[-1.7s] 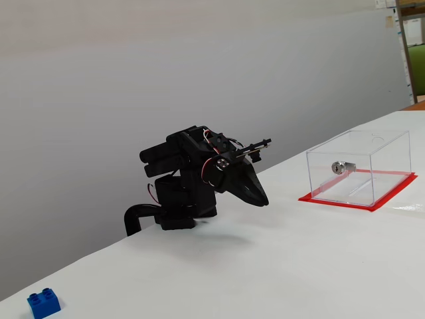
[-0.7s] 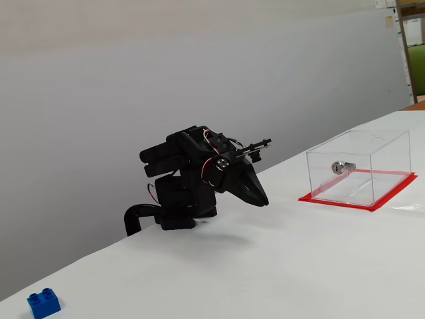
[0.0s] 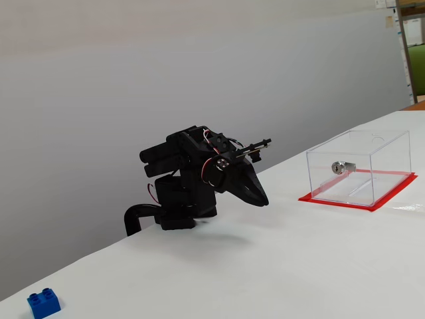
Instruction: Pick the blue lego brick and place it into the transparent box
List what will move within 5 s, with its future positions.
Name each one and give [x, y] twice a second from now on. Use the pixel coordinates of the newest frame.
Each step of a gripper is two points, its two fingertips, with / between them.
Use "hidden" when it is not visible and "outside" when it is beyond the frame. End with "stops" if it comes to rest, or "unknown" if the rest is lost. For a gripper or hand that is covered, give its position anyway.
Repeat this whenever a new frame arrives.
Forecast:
black robot gripper: [262, 205]/[268, 203] [262, 205]/[268, 203] [262, 205]/[268, 203] [262, 205]/[268, 203] [262, 205]/[268, 203] [262, 205]/[268, 203] [262, 205]/[268, 203] [262, 205]/[268, 203] [262, 205]/[268, 203] [260, 193]/[265, 191] [256, 176]/[262, 175]

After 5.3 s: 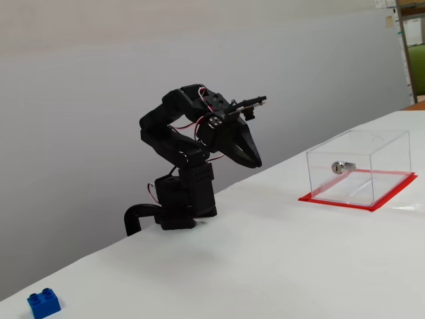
black robot gripper: [254, 167]/[260, 165] [206, 181]/[212, 181] [158, 196]/[165, 196] [107, 214]/[118, 216] [49, 248]/[80, 254] [22, 272]/[58, 282] [7, 281]/[45, 292] [12, 299]/[49, 312] [18, 304]/[56, 317] [25, 305]/[63, 318] [38, 306]/[66, 317]

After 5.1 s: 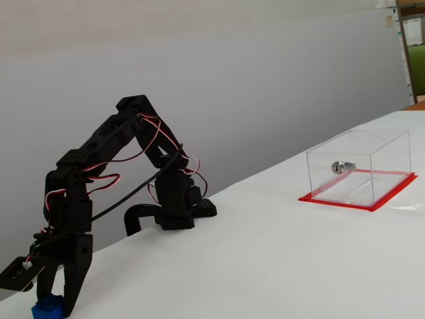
blue lego brick: [48, 308] [48, 308] [40, 294] [18, 218] [50, 147] [142, 118] [235, 89] [301, 92] [328, 93] [349, 109] [354, 134]
black robot gripper: [41, 306]/[66, 316] [41, 306]/[66, 316] [33, 292]/[57, 303] [12, 217]/[34, 228] [43, 149]/[66, 156] [135, 124]/[155, 124] [227, 99]/[243, 92] [300, 102]/[303, 94] [331, 102]/[330, 97] [353, 118]/[351, 114] [357, 119]/[356, 115]

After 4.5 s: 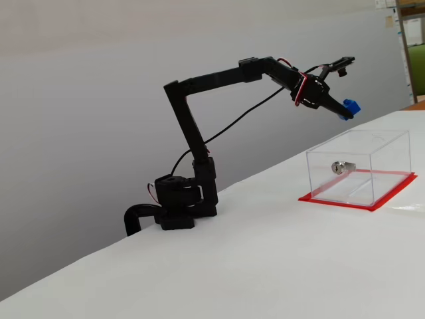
blue lego brick: [349, 109] [354, 134] [358, 159] [361, 173] stops
black robot gripper: [353, 118]/[351, 114] [357, 119]/[356, 115] [362, 121]/[360, 117] [359, 118]/[358, 113] [344, 107]/[344, 103] [329, 96]/[330, 93] [311, 114]/[314, 111] [293, 152]/[296, 149] [274, 190]/[279, 187] [270, 196]/[275, 194] [266, 202]/[271, 200]

